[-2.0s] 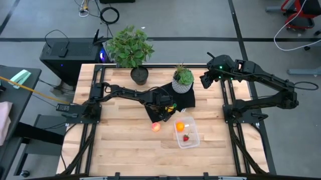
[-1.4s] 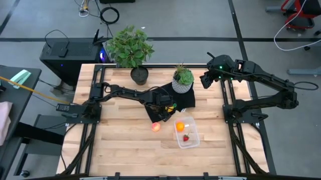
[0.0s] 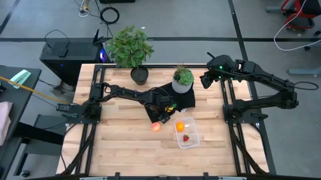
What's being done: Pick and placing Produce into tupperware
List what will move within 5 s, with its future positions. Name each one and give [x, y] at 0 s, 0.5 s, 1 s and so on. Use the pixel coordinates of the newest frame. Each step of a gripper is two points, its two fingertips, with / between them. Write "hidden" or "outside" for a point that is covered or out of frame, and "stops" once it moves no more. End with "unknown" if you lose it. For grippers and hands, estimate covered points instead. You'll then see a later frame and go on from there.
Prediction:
robot's left gripper: [160, 113]/[164, 118] [160, 114]/[163, 117] [161, 114]/[163, 116] [161, 115]/[163, 117] [168, 113]/[169, 114] [170, 111]/[171, 113] [166, 117]/[169, 123] [168, 115]/[170, 123] [167, 114]/[170, 122] [169, 117]/[171, 125] [170, 114]/[171, 121]

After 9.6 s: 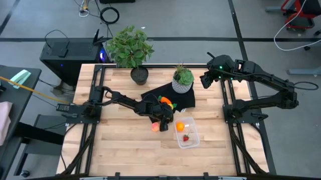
robot's left gripper: [172, 119]/[172, 122] [179, 113]/[179, 116] [178, 105]/[178, 108] [185, 114]/[185, 118] [186, 121]/[186, 125] [187, 119]/[187, 124] [184, 116]/[185, 121] [183, 107]/[183, 114] [171, 105]/[172, 113] [151, 116]/[152, 125] [153, 117]/[154, 125]

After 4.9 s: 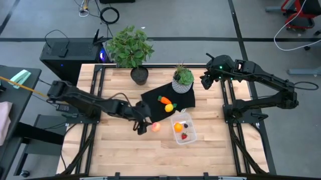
pink peach: [156, 127] [156, 127] [156, 127] [156, 127] [156, 128] [156, 128] [156, 129] [156, 129] [156, 129] [162, 127] [170, 123]
robot's left gripper: [152, 116]/[153, 124] [156, 119]/[156, 131] [155, 117]/[155, 129] [157, 119]/[156, 131] [158, 123]/[157, 135] [159, 124]/[158, 136] [159, 125]/[158, 135] [159, 127]/[158, 134] [159, 127]/[158, 134] [164, 126]/[162, 134] [176, 116]/[175, 124]

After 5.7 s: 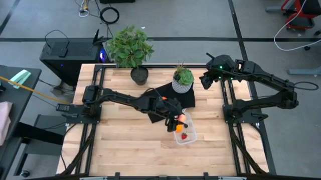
pink peach: [182, 118] [185, 118] [186, 118] [186, 118] [186, 118] [182, 120] [178, 122] stops
robot's left gripper: [184, 115]/[184, 123] [187, 114]/[188, 122] [188, 115]/[188, 123] [188, 113]/[189, 121] [188, 113]/[189, 121] [186, 115]/[187, 123] [188, 109]/[189, 118] [170, 97]/[170, 106] [164, 94]/[162, 102] [164, 94]/[162, 102] [164, 97]/[162, 105]

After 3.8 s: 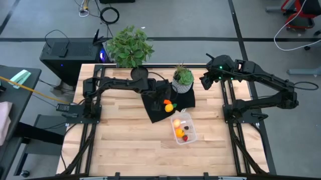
toy carrot: [165, 100] [165, 100] [165, 100] [165, 101] [165, 101] [165, 102] [166, 101] [167, 99] [174, 109] [183, 120] [186, 124]
robot's left gripper: [165, 95]/[164, 104] [164, 95]/[162, 103] [165, 96]/[163, 104] [164, 97]/[162, 105] [164, 98]/[162, 106] [164, 99]/[163, 105] [164, 99]/[163, 104] [165, 95]/[165, 100] [171, 104]/[170, 109] [182, 117]/[181, 123] [186, 120]/[182, 124]

